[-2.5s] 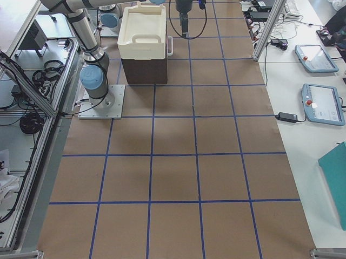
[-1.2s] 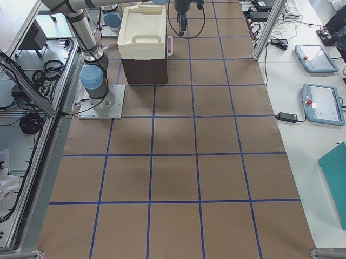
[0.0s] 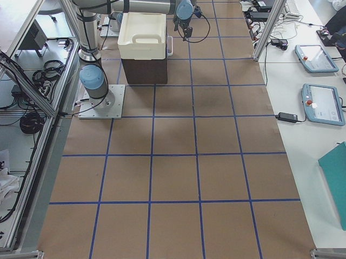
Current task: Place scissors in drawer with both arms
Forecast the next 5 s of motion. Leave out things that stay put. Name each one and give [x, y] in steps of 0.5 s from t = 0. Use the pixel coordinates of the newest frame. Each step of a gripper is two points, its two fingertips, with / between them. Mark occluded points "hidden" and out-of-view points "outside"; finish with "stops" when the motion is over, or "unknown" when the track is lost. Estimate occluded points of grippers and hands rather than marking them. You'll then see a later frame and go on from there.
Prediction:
wooden drawer with white handle: [155, 48] [155, 48] [155, 48] [155, 48] [155, 48] [155, 48] [157, 48] [161, 48] [167, 48] [172, 48] [175, 48]
robot's left gripper: outside outside [188, 4]/[178, 3] [188, 8]/[178, 7] [186, 10]/[176, 9] [185, 11]/[176, 10] [184, 11]/[178, 10] [183, 11]/[179, 11] [183, 11]/[180, 11] [184, 10]/[180, 10] [186, 4]/[183, 4]
robot's right gripper: [176, 32]/[184, 41] [175, 37]/[186, 44] [174, 40]/[187, 43] [171, 44]/[184, 46] [171, 46]/[183, 48] [171, 48]/[182, 50] [173, 50]/[179, 51] [176, 50]/[181, 51] [183, 49]/[189, 50] [189, 47]/[194, 48] [192, 48]/[198, 48]

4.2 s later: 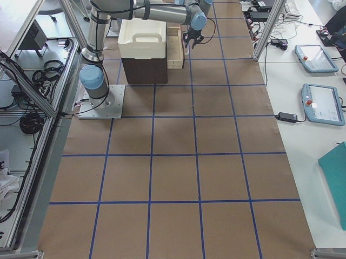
wooden drawer with white handle: [170, 47] [174, 48] [177, 48] [180, 48] [182, 48] stops
robot's left gripper: [183, 11]/[180, 11] [185, 7]/[182, 7] outside outside outside outside outside outside outside [194, 13]/[190, 13] [191, 27]/[186, 27]
robot's right gripper: [186, 48]/[192, 49] [190, 47]/[196, 48] [193, 48]/[199, 48] [197, 48]/[202, 48] [199, 48]/[205, 48] [200, 48]/[206, 48] [202, 46]/[210, 46] [198, 33]/[214, 36] [186, 23]/[200, 28] [181, 17]/[192, 25] [178, 15]/[185, 23]

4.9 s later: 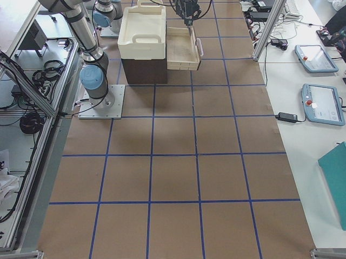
orange-handled scissors: [189, 24] [186, 30] [183, 36] [180, 41] [180, 44] [180, 45] stops
robot's left gripper: [192, 25]/[187, 25] [186, 33]/[181, 33] [183, 38]/[178, 38] [183, 42]/[178, 42] [182, 44]/[178, 45] [182, 46]/[178, 46] [181, 47]/[177, 47] [188, 43]/[177, 44] [197, 21]/[184, 25] outside/[190, 3] outside
robot's right gripper: [179, 15]/[186, 23] [177, 12]/[178, 22] stops

